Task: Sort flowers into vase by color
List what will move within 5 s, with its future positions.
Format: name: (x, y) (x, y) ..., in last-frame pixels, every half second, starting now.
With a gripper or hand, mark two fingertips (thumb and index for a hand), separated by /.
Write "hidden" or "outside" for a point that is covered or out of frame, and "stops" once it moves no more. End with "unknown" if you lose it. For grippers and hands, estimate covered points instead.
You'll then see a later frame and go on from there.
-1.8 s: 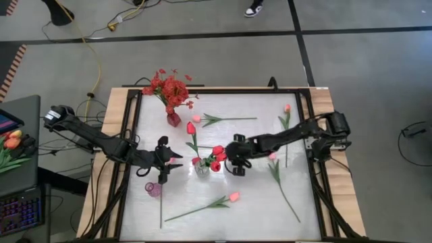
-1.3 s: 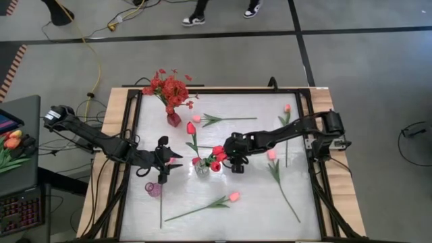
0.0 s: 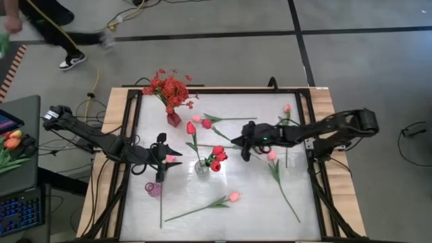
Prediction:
red tulip: (229, 140) (237, 140) (247, 163) (223, 200) (213, 202) (203, 204) (197, 200) (196, 198) (195, 198) (189, 195) (175, 176)
hand on the left: (9, 32)/(14, 34) (3, 77)/(7, 79) outside outside outside outside outside outside outside outside outside
robot's left gripper: (182, 156)/(182, 162) (178, 159)/(177, 166) (179, 170)/(176, 177) (185, 193)/(181, 200) (194, 197)/(191, 204) (201, 197)/(198, 206) (200, 199)/(197, 207) (201, 198)/(198, 206) (199, 202)/(199, 202) (195, 198)/(195, 198) (176, 177)/(176, 178)
robot's right gripper: (232, 142)/(232, 142) (239, 145)/(239, 144) (253, 171)/(253, 171) (222, 202)/(222, 202) (204, 210)/(204, 210) (202, 206)/(202, 206) (199, 198)/(199, 198) (199, 199)/(199, 199) (199, 201)/(199, 198) (202, 210)/(202, 196) (212, 214)/(214, 200)

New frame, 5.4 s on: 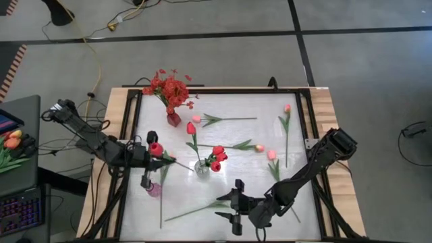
red tulip: (169, 158) (178, 155) (186, 154) (191, 154) (198, 158) (200, 160) stops
robot's left gripper: (176, 160)/(176, 160) (183, 153)/(183, 153) (187, 154)/(187, 154) (193, 155)/(193, 155) (198, 157)/(198, 157) (200, 159)/(200, 159) (200, 158)/(200, 164) (189, 160)/(187, 168) (174, 164)/(173, 172) (173, 170)/(172, 178) (179, 185)/(176, 193)

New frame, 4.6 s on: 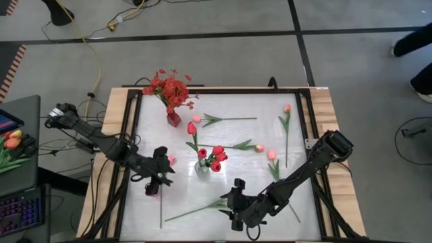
pink tulip: (207, 206) (207, 206) (207, 206) (207, 206) (207, 206) (207, 206) (207, 206) (207, 207) (209, 203) (209, 196) (207, 190)
hand on the right: outside outside outside outside outside outside (387, 2)/(390, 3) (369, 4)/(369, 8) outside outside outside
robot's left gripper: (174, 174)/(173, 182) (181, 189)/(179, 198) (193, 199)/(192, 208) (205, 201)/(204, 209) (206, 202)/(206, 210) (206, 202)/(206, 211) (205, 204)/(206, 211) (205, 208)/(205, 208) (207, 204)/(207, 204) (207, 192)/(207, 192) (203, 189)/(203, 189)
robot's right gripper: (219, 210)/(221, 197) (215, 209)/(216, 196) (215, 208)/(216, 196) (225, 217)/(226, 205) (228, 219)/(230, 207) (228, 221)/(229, 208) (228, 221)/(229, 209) (228, 222)/(229, 209) (230, 226)/(231, 213) (232, 230)/(233, 217) (232, 229)/(233, 216)

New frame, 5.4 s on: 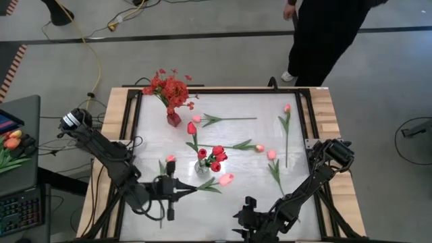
pink tulip: (199, 188) (181, 179) (163, 172) (160, 170) (159, 172) (157, 174) (156, 175) (156, 175) (156, 175) (157, 176) (156, 180)
hand on the left: (290, 18)/(286, 20) (293, 30)/(289, 32) (290, 33)/(286, 36) (283, 35)/(279, 37) (282, 26)/(277, 29) (280, 17)/(276, 20) (279, 12)/(275, 15) outside outside outside outside
hand on the right: outside outside (351, 81)/(356, 85) (329, 74)/(331, 80) outside outside outside outside outside outside outside
robot's left gripper: (197, 189)/(197, 189) (179, 184)/(179, 184) (163, 174)/(163, 174) (160, 173)/(160, 173) (158, 170)/(158, 170) (157, 174)/(157, 174) (153, 175)/(153, 175) (153, 175)/(153, 175) (156, 177)/(156, 177) (157, 175)/(155, 179) (158, 173)/(155, 180)

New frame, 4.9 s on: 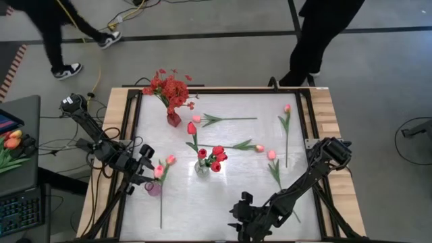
pink tulip: (280, 184) (280, 184) (280, 184) (280, 184) (280, 184) (280, 184) (279, 184) (278, 185) (277, 181) (272, 167) (257, 150)
robot's left gripper: (158, 173)/(154, 180) (163, 171)/(160, 179) (153, 166)/(149, 174) (149, 155)/(147, 161) (148, 150)/(149, 156) (149, 154)/(149, 161) (150, 157)/(150, 163) stops
robot's right gripper: (228, 224)/(230, 211) (228, 225)/(230, 213) (228, 224)/(229, 212) (237, 217)/(239, 206) (263, 188)/(269, 178) (278, 190)/(287, 184) (279, 197)/(287, 193) (283, 197)/(284, 196) (282, 190)/(282, 190) (277, 181)/(277, 181) (258, 169)/(258, 169)

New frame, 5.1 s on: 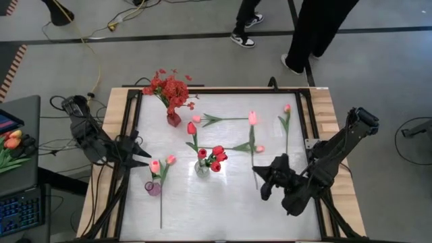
pink tulip: (253, 146) (240, 163) (216, 188) (195, 207) (180, 212) (165, 218) (155, 208) (154, 197) (155, 191) (152, 185) (149, 182)
robot's left gripper: (151, 158)/(149, 165) (150, 154)/(148, 161) (150, 154)/(149, 161) (151, 151)/(150, 157) (151, 148)/(150, 155) stops
robot's right gripper: (253, 168)/(253, 168) (235, 185)/(235, 185) (208, 209)/(208, 208) (188, 219)/(188, 219) (173, 223)/(173, 222) (162, 226)/(162, 226) (154, 210)/(154, 210) (150, 197)/(150, 197) (150, 195)/(150, 195) (148, 189)/(148, 189) (148, 186)/(148, 186)

